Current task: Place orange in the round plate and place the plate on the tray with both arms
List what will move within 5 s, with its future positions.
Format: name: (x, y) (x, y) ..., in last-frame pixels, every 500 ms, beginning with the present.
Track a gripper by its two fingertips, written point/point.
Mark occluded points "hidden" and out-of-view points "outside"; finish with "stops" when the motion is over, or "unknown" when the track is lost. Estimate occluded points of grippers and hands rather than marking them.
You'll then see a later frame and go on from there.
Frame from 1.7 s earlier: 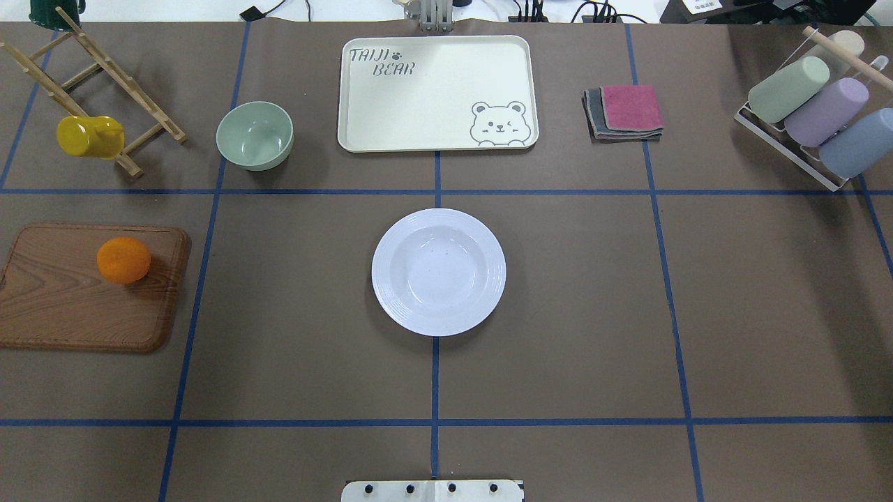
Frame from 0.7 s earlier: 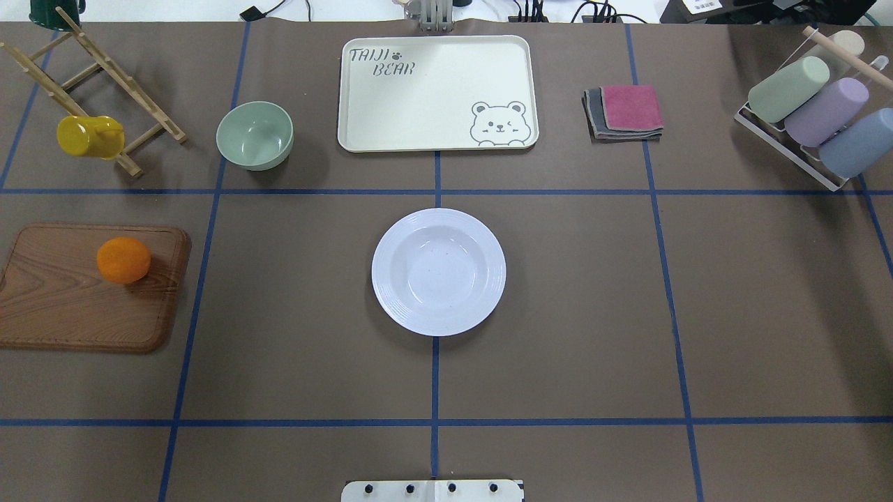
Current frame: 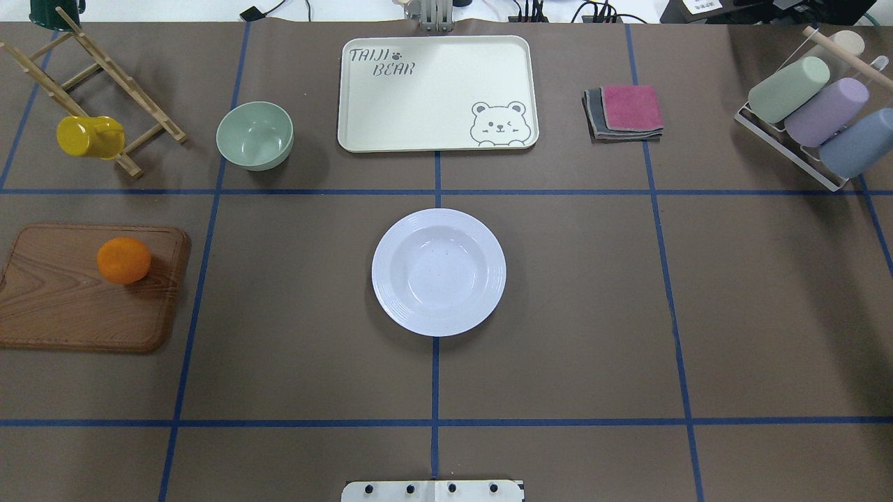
orange: (123, 259) (123, 259) (123, 259) (123, 259) (124, 259) (126, 259) (128, 260) (154, 251) (214, 228) (319, 231) (406, 258)
robot's left gripper: outside (7, 220)/(62, 227) (81, 245)/(135, 251) (96, 242)/(149, 250) (101, 252)/(154, 260) (99, 254)/(153, 263) (104, 259)/(156, 268) (125, 261)/(168, 269) (177, 240)/(220, 247) (297, 234)/(343, 235) (393, 258)/(437, 255)

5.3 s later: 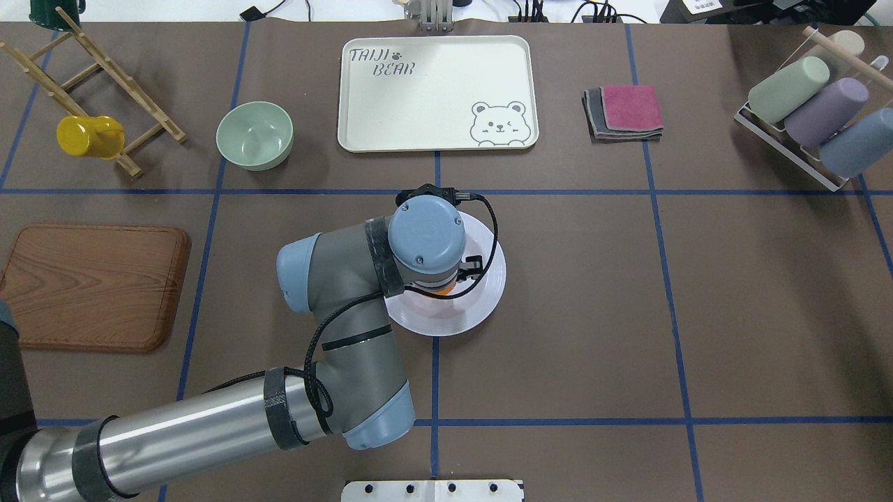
orange: (440, 275) (441, 284) (445, 289) (445, 289) (445, 289) (445, 289) (445, 289) (445, 288) (442, 286) (438, 262) (410, 211)
white round plate: (438, 272) (438, 272) (438, 272) (438, 272) (438, 272) (438, 272) (438, 272) (438, 272) (437, 269) (430, 256) (426, 233)
robot's left gripper: (412, 277)/(456, 275) (417, 283)/(469, 280) (324, 223)/(382, 227) (97, 128)/(156, 152) outside outside outside stops
robot's right gripper: outside (879, 184)/outside (805, 153)/(846, 169) (685, 153)/(721, 185) (585, 211)/(612, 248) (513, 275)/(535, 312) (485, 286)/(506, 321) (474, 287)/(493, 319) (476, 294)/(482, 304) (466, 283)/(469, 290) (464, 253)/(465, 255)

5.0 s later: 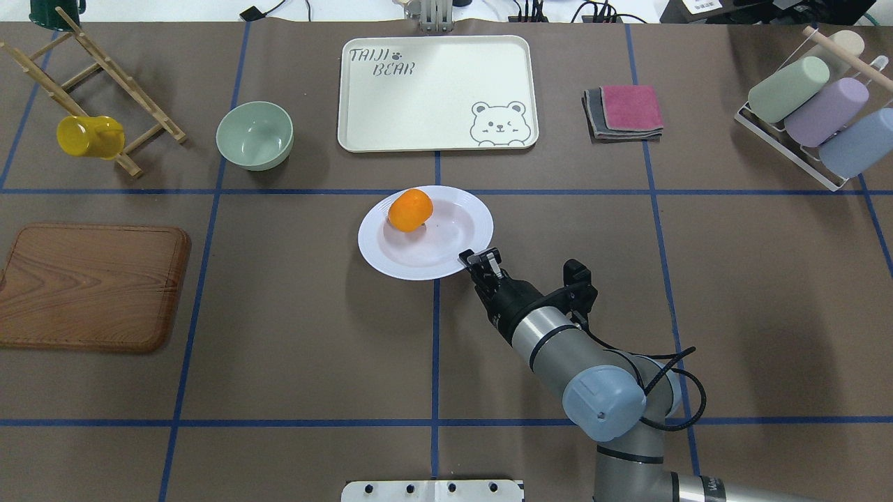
orange: (410, 211) (430, 185) (446, 103) (440, 74) (442, 67) (451, 76) stops
white round plate: (426, 233) (433, 205) (446, 121) (437, 90) stops
robot's right gripper: (464, 253)/(465, 255) (477, 210)/(477, 212) (478, 147)/(478, 149) (460, 108)/(460, 111) (458, 103)/(460, 114) (457, 124)/(488, 159) (551, 119)/(600, 132) (724, 111)/(783, 101) outside outside outside

